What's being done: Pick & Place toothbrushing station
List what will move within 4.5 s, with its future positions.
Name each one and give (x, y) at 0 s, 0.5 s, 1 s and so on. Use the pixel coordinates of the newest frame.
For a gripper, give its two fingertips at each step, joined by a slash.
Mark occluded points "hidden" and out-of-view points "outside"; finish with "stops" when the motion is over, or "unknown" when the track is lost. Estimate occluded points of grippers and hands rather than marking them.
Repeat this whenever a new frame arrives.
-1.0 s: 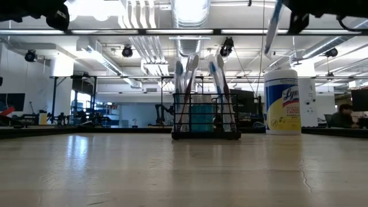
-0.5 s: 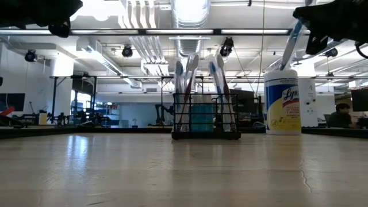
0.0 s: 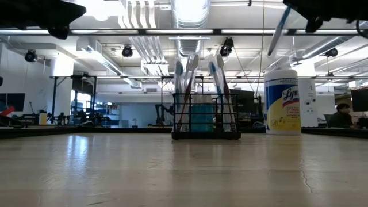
wrapped blue toothbrush: (283, 19) (257, 33) (236, 53) (227, 77) (224, 91) stops
robot's left gripper: (88, 16)/(88, 15) (90, 19)/(90, 19) (90, 20)/(90, 19) (90, 21)/(90, 20) (90, 21)/(90, 20) (90, 28)/(89, 28) (89, 31)/(89, 31) (89, 41)/(89, 41) (91, 52)/(91, 52) (85, 49)/(85, 49)
robot's right gripper: (285, 0)/(285, 0) (249, 21)/(249, 21) (230, 35)/(230, 36) (219, 59)/(219, 59) (215, 81)/(215, 82) (218, 55)/(218, 60) (251, 25)/(250, 27) (275, 32)/(275, 32) (275, 37)/(275, 37) (274, 38)/(274, 38)

